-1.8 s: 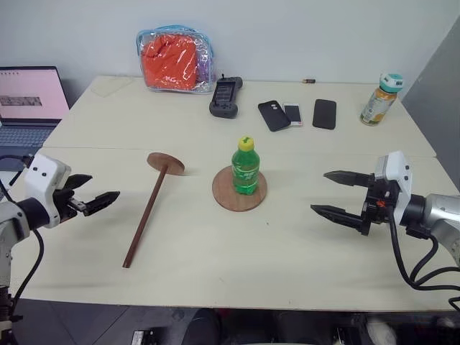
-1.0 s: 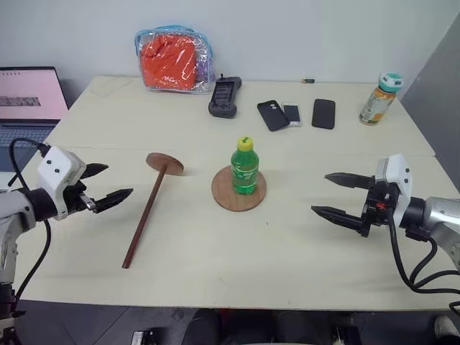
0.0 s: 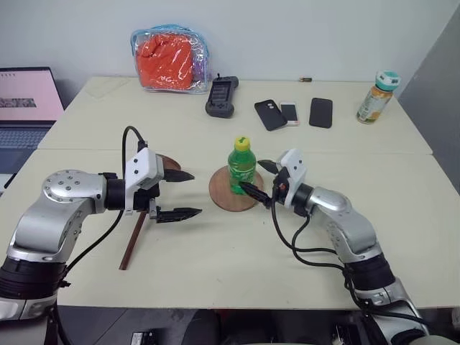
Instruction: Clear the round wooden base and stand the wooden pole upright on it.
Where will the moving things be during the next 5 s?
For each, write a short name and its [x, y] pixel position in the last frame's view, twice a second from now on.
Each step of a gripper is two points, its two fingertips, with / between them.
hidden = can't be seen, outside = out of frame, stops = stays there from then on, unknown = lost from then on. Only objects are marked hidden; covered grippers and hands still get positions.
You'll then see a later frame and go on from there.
green soda bottle: [242, 167] [240, 167] [239, 167] [335, 162] [408, 165] [415, 182] [414, 184] [417, 185] [420, 185] stops
left gripper: [195, 178]/[203, 210] [195, 178]/[204, 210] [195, 179]/[205, 211] [253, 165]/[261, 201] [298, 158]/[305, 195] [301, 156]/[311, 193] [282, 141]/[294, 175] [220, 123]/[240, 151] [139, 141]/[163, 160] [146, 171]/[166, 184] [160, 177]/[179, 187]
right gripper: [257, 161]/[238, 183] [250, 161]/[231, 180] [243, 161]/[224, 176] [338, 157]/[316, 168] [411, 159]/[387, 166] [428, 160]/[396, 164] [448, 127]/[415, 128] [413, 112]/[381, 124] [323, 147]/[305, 184] [284, 181]/[279, 224] [271, 186]/[266, 230]

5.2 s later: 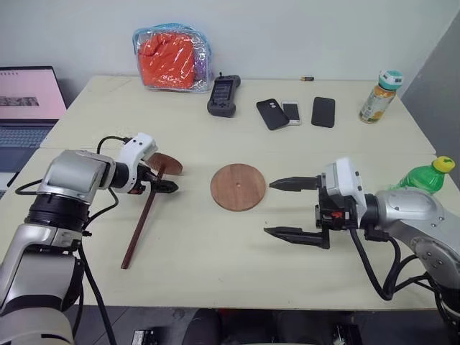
green soda bottle: [420, 185] [420, 185] [420, 185] [422, 186] [422, 186] [422, 186] [422, 186] [420, 186] [417, 185] [411, 185] [403, 187]
wooden pole with round top: [151, 201] [152, 197] [153, 192] [213, 85] [231, 116] [241, 119] [244, 121] [241, 122] [238, 125] [236, 129] [229, 139]
left gripper: [160, 179]/[179, 188] [166, 180]/[175, 185] [170, 179]/[175, 183] [229, 73]/[236, 78] [244, 98]/[249, 101] [252, 101]/[257, 104] [255, 104]/[260, 107] [252, 106]/[257, 109] [249, 110]/[254, 113] [246, 115]/[252, 119] [237, 127]/[243, 130]
right gripper: [268, 185]/[263, 229] [270, 186]/[267, 230] [274, 190]/[272, 234] [305, 174]/[293, 213] [303, 189]/[285, 221] [300, 188]/[281, 218] [298, 188]/[280, 219] [299, 189]/[280, 219] stops

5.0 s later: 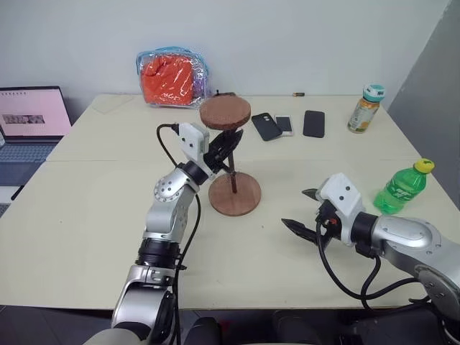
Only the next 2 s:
green soda bottle: [403, 187] [403, 187] [428, 193] [426, 192] [423, 190]
wooden pole with round top: [229, 139] [231, 139] [219, 123] [231, 128] [238, 132]
left gripper: [237, 127]/[243, 130] [239, 128]/[247, 131] [231, 160]/[244, 172] [228, 160]/[240, 177] [211, 157]/[220, 181]
right gripper: [301, 191]/[281, 218] [301, 190]/[280, 218] [302, 190]/[281, 218] [304, 190]/[283, 218] [312, 190]/[292, 218]

